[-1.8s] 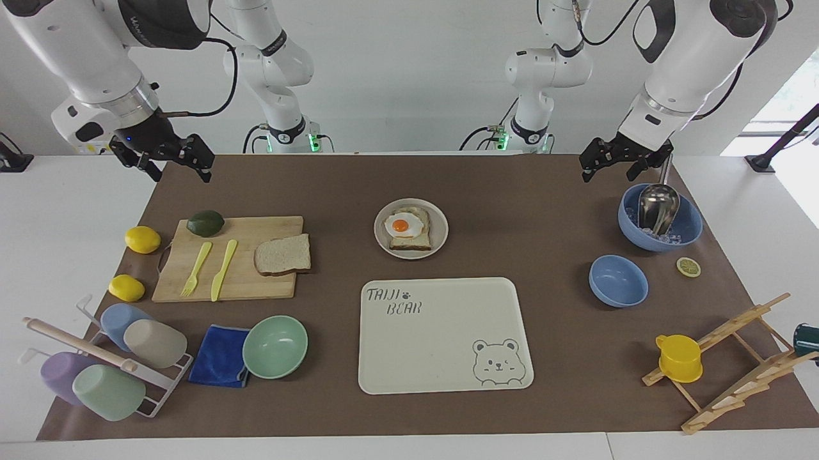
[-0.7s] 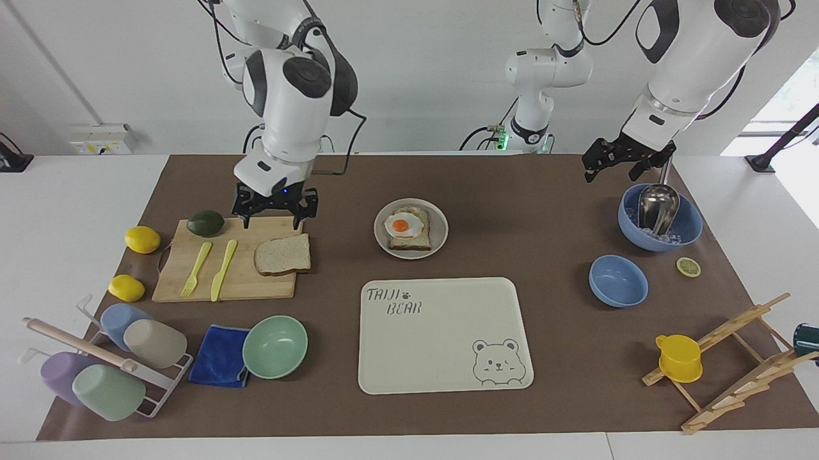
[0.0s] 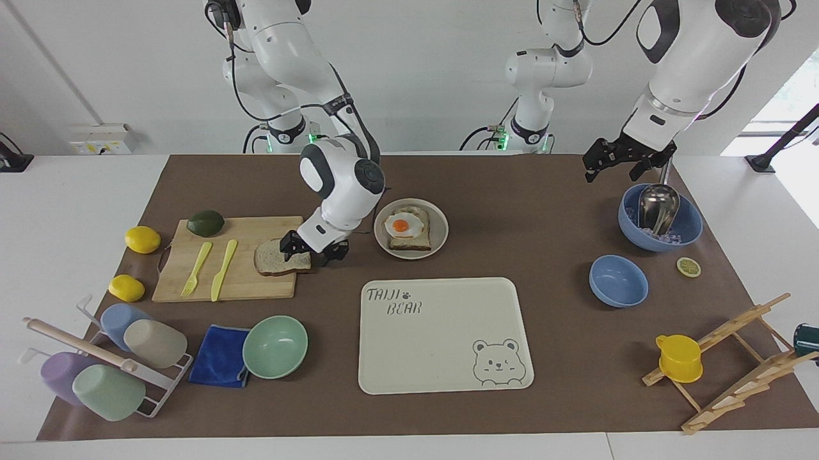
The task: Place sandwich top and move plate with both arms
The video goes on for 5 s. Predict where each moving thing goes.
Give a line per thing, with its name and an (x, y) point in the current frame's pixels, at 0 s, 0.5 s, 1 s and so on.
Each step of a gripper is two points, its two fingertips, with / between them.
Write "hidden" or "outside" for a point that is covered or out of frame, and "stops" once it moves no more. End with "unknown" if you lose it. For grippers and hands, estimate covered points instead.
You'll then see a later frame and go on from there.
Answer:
plain bread slice: (283, 254) (283, 254) (282, 254) (290, 251) (357, 217) (387, 209) (399, 222) (406, 222) stops
robot's right gripper: (287, 258)/(321, 263) (282, 258)/(316, 262) (289, 258)/(309, 260) (300, 248)/(307, 249) (370, 209)/(373, 209) (398, 202)/(401, 202) (412, 214)/(415, 214) (423, 216)/(432, 216) (386, 220)/(425, 221) (237, 189)/(279, 194) (195, 162)/(240, 165)

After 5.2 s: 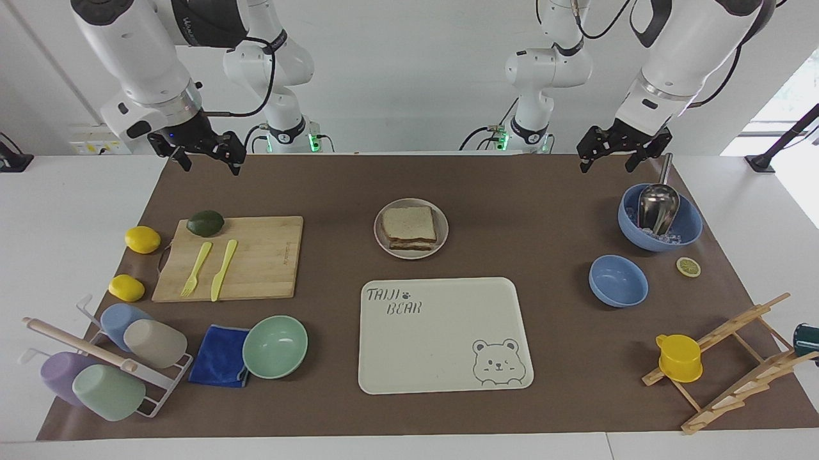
plain bread slice: (409, 224) (409, 224) (409, 224) (409, 224) (409, 224) (409, 224) (409, 224) (408, 224) (406, 224) (412, 231) (424, 264)
round white plate: (411, 229) (411, 229) (411, 229) (411, 229) (411, 229) (411, 229) (411, 229) (409, 229) (408, 229) (417, 235) (429, 266)
bread slice with fried egg: (408, 229) (408, 229) (408, 229) (408, 229) (408, 229) (408, 229) (408, 229) (408, 229) (406, 229) (415, 235) (427, 266)
robot's left gripper: (587, 169)/(628, 168) (528, 188)/(566, 188) (464, 207)/(497, 209) (449, 216)/(479, 217) (440, 223)/(464, 223) (438, 223)/(456, 224) (435, 223)/(447, 224) (437, 226)/(442, 227) (438, 228)/(440, 228) (452, 229)/(454, 229) (468, 259)/(469, 259)
robot's right gripper: (190, 167)/(235, 171) (175, 168)/(221, 171) (167, 169)/(213, 171) stops

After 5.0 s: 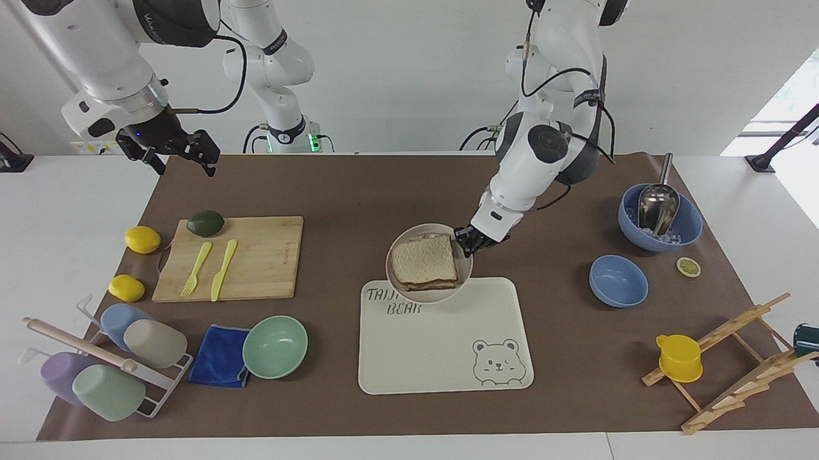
plain bread slice: (424, 261) (433, 307) (438, 324) stops
round white plate: (429, 263) (437, 307) (441, 325) stops
bread slice with fried egg: (426, 263) (435, 307) (439, 324) stops
robot's left gripper: (467, 256)/(469, 256) (481, 308)/(483, 308) (474, 313)/(486, 311) (494, 310)/(528, 305) (553, 255)/(592, 251) (593, 172)/(635, 168) (577, 173)/(618, 172) (585, 162)/(628, 162) (584, 164)/(627, 164) (584, 170)/(627, 170) (589, 171)/(632, 171)

